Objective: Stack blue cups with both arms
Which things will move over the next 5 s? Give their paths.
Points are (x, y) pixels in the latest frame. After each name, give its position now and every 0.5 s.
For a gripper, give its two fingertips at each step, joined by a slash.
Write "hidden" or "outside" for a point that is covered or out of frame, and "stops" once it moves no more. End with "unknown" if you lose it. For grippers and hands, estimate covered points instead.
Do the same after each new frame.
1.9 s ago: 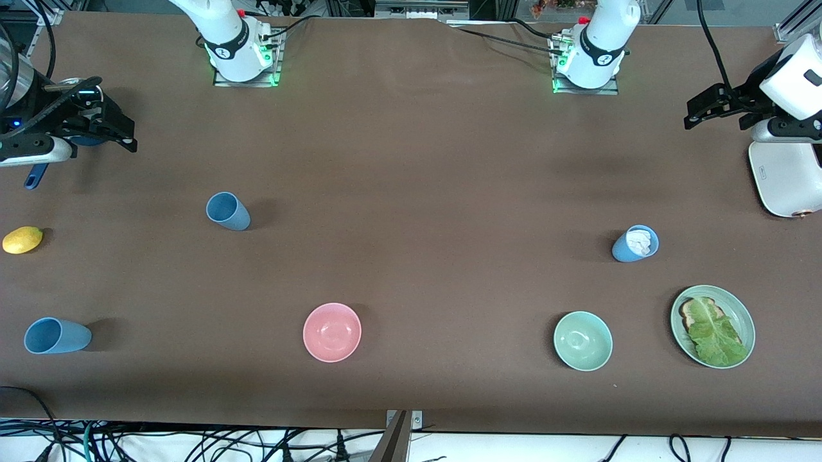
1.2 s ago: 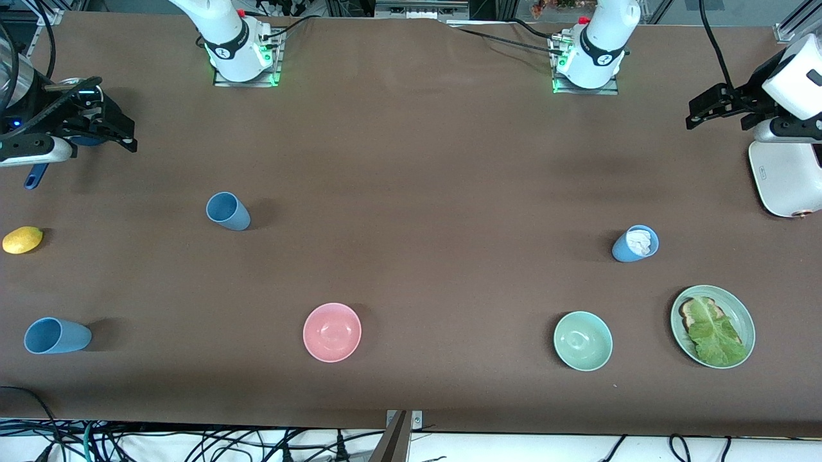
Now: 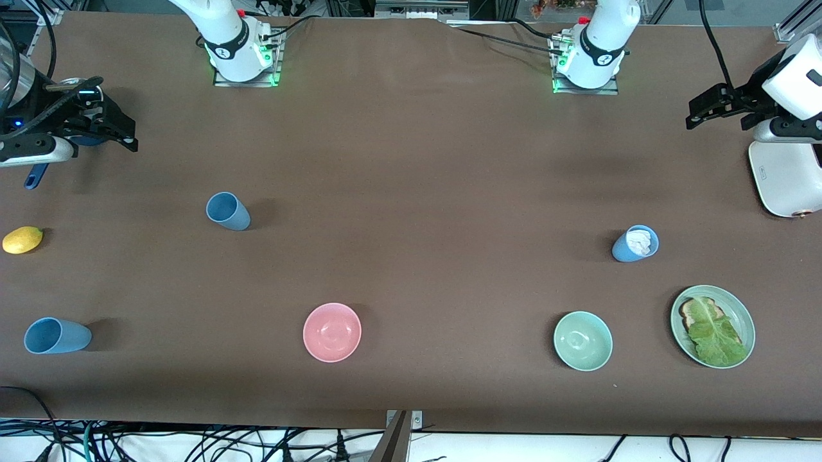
robot's left gripper: (689, 124)/(740, 125) (689, 124)/(740, 125) (689, 124)/(740, 125) (688, 126)/(740, 127) (689, 137)/(740, 138) (666, 171)/(712, 173) (674, 176)/(720, 178) (671, 188)/(713, 192) (668, 197)/(707, 202) (658, 206)/(696, 211) (649, 225)/(685, 230)
robot's right gripper: (80, 153)/(134, 147) (81, 153)/(135, 148) (81, 153)/(135, 148) (81, 154)/(134, 148) (81, 157)/(135, 150) (83, 159)/(136, 153) (88, 165)/(141, 158) (105, 175)/(154, 168) stops

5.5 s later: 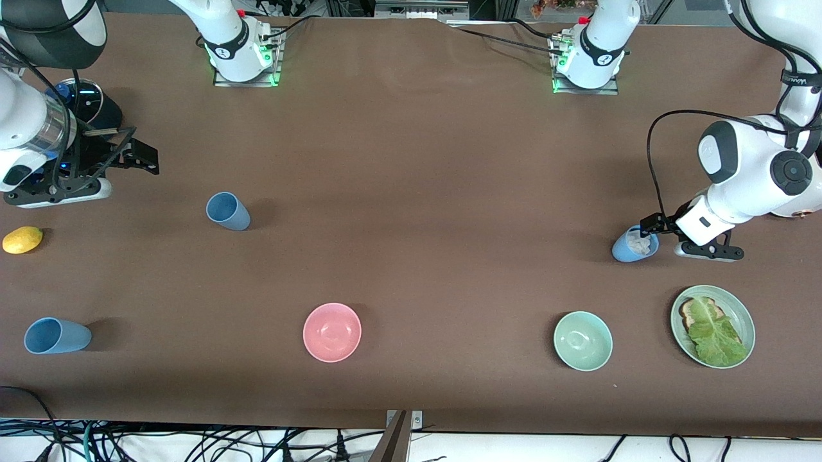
blue cup with white crumpled paper: (635, 244) (635, 244) (635, 244) (635, 245) (636, 245) (648, 232) (658, 218) (598, 208) (522, 187) (450, 182) (419, 194)
robot's left gripper: (643, 234)/(679, 239) (637, 242)/(672, 246) (634, 247)/(668, 251) (643, 250)/(653, 251) (647, 250)/(649, 251) (662, 236)/(664, 237) (676, 222)/(678, 222) (612, 210)/(615, 210) (533, 185)/(536, 185) (461, 177)/(464, 176) (428, 189)/(430, 188)
robot's right gripper: (106, 176)/(155, 170) (108, 177)/(156, 171) (108, 178)/(156, 171) (108, 178)/(156, 171) (105, 175)/(154, 168) (95, 163)/(146, 155) (91, 160)/(143, 152) (89, 157)/(142, 148) (93, 157)/(145, 149) (111, 177)/(158, 170) (123, 189)/(167, 183)

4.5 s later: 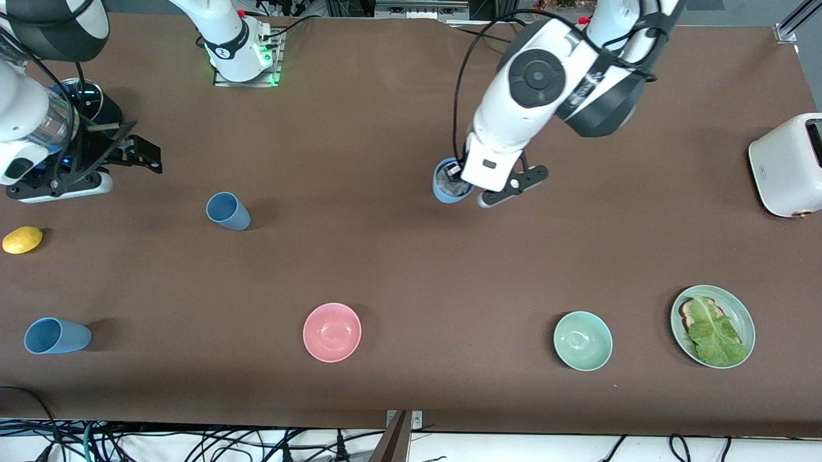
blue cup with white crumpled paper: (452, 181) (419, 192) (420, 219) (414, 228) (411, 231) stops
robot's left gripper: (465, 177)/(468, 176) (429, 188)/(431, 186) (431, 214)/(432, 212) (424, 221)/(425, 220) (417, 224)/(419, 223) (417, 227)/(419, 226) (412, 232)/(425, 223) (405, 236)/(431, 218) (404, 238)/(431, 220) (403, 233)/(433, 217) (416, 218)/(451, 206)
robot's right gripper: (110, 175)/(158, 168) (123, 188)/(167, 182) (138, 198)/(179, 194) (157, 204)/(195, 200) (167, 203)/(204, 199) (175, 210)/(211, 207) (181, 213)/(216, 209) (186, 214)/(217, 211) (195, 215)/(213, 213) (203, 215)/(207, 214) (204, 216)/(206, 216)

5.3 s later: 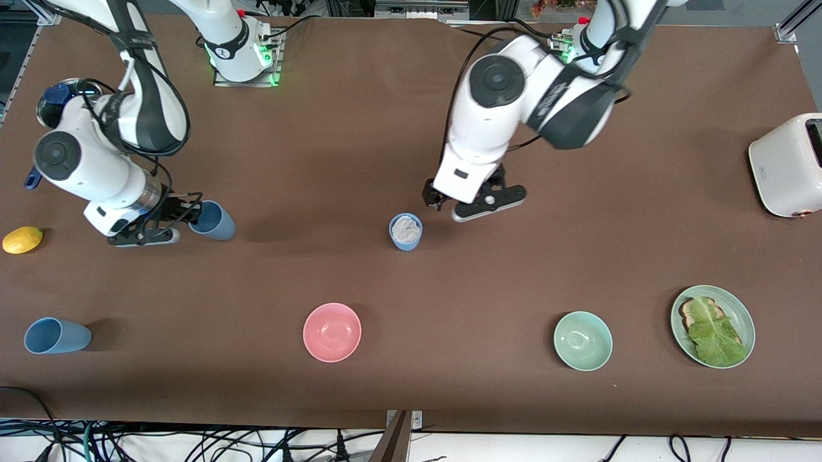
empty blue cup: (211, 221) (213, 223) (277, 214) (340, 207) (389, 209) (404, 215) (406, 220) stops
robot's left gripper: (440, 205)/(480, 193) (482, 188)/(527, 173) (575, 202)/(624, 189) (673, 200)/(728, 197) (707, 178)/(768, 180) (720, 144)/(779, 146) (735, 134)/(790, 135) (732, 122)/(788, 122) (725, 124)/(780, 123) (722, 116)/(777, 115) (715, 113)/(769, 113)
robot's right gripper: (191, 220)/(193, 220) (191, 225)/(193, 224) (256, 210)/(258, 210) (323, 200)/(325, 200) (372, 201)/(374, 201) (383, 212)/(385, 212) (385, 215)/(386, 216) (388, 219)/(390, 219) (392, 220)/(394, 220) (380, 220)/(402, 224) (330, 205)/(371, 213)

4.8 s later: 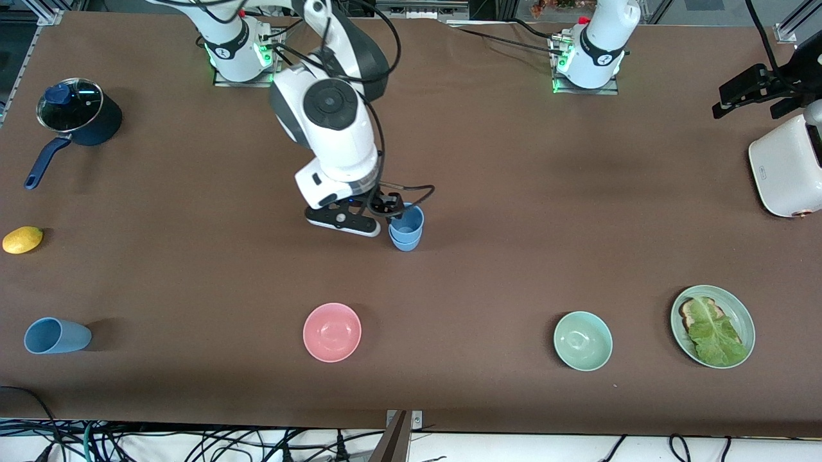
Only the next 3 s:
robot's right gripper: (347, 209)/(387, 218) (270, 204)/(315, 210) (144, 187)/(194, 186) (101, 178)/(152, 173) (106, 176)/(157, 171) (97, 174)/(150, 168) (88, 173)/(140, 168)

